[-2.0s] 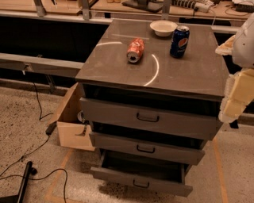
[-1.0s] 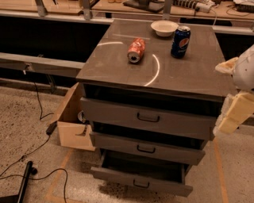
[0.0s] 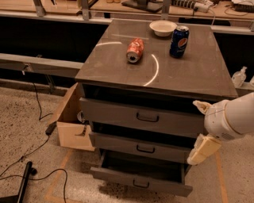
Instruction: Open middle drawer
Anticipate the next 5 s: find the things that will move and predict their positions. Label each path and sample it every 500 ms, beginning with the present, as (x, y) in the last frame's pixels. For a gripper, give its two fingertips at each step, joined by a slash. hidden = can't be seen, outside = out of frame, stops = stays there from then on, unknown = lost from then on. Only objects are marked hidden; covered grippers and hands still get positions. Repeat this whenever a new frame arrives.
robot gripper with yellow padded fingers: (194, 103)/(190, 163) (194, 106)/(188, 165) (194, 118)/(186, 175) (189, 131)/(183, 185) (184, 135)/(177, 187) (181, 137)/(175, 186) (177, 138)/(173, 185) (175, 141)/(173, 187) (172, 141)/(171, 185) (170, 141)/(170, 183) (170, 141)/(170, 179)

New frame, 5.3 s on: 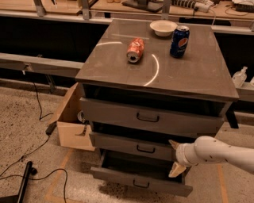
grey middle drawer with black handle: (146, 143) (146, 145) (146, 146) (145, 148) (145, 149) stops
robot gripper with yellow padded fingers: (169, 141)/(170, 176) (168, 145)/(168, 169) (167, 149)/(167, 162) (166, 152)/(167, 161) (169, 155)/(169, 161) (175, 156)/(175, 159) (177, 151)/(178, 155) (175, 149)/(175, 152) (170, 148)/(170, 152) (165, 148)/(165, 151) (163, 147)/(163, 150)

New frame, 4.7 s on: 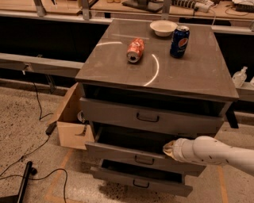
robot gripper with yellow padded fingers: (164, 147)/(164, 151) (163, 148)/(163, 151) (164, 151)/(164, 154) (164, 154)/(164, 157) (166, 154)/(166, 157) (167, 153)/(167, 156) (162, 149)/(163, 152) (160, 150)/(160, 153) (159, 151)/(159, 154) (159, 153)/(159, 156) (161, 157)/(162, 160)

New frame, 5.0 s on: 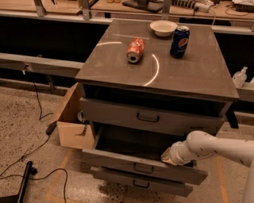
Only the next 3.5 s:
grey middle drawer with black handle: (144, 155) (143, 159) (142, 164) (141, 167) (140, 171) (140, 173) stops
robot gripper with yellow padded fingers: (161, 157)/(162, 160) (162, 168)/(162, 171) (164, 177)/(164, 180) (166, 186)/(167, 189) (169, 195)/(170, 198) (172, 198)/(173, 201) (177, 195)/(178, 198) (188, 182)/(189, 185)

